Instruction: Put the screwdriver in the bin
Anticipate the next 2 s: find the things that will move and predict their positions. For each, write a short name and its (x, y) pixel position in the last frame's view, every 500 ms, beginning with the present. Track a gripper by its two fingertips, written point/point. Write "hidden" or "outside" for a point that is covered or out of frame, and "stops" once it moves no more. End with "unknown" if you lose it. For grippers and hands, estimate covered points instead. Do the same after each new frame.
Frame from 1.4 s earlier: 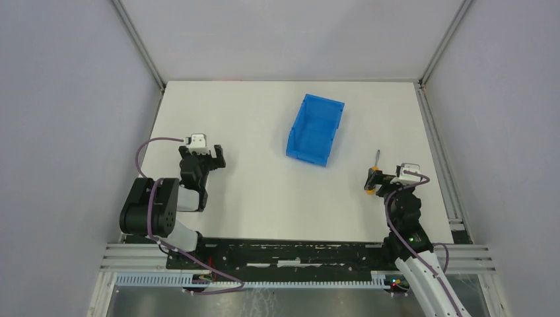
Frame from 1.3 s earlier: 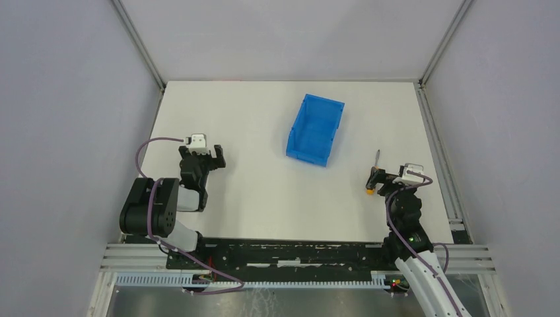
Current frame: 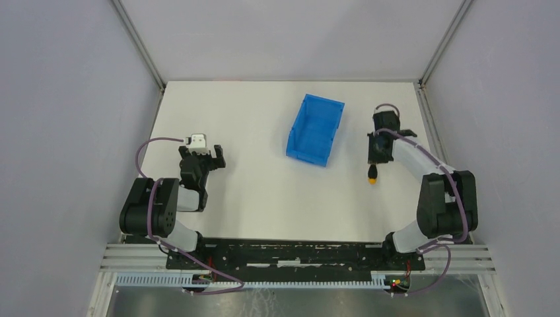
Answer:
screwdriver with black and orange handle: (374, 162) (349, 131) (318, 111) (313, 127) (312, 134)
right gripper: (370, 162)/(377, 163) (345, 130)/(352, 131) (315, 110)/(321, 111) (311, 125)/(317, 125) (305, 128)/(318, 129)

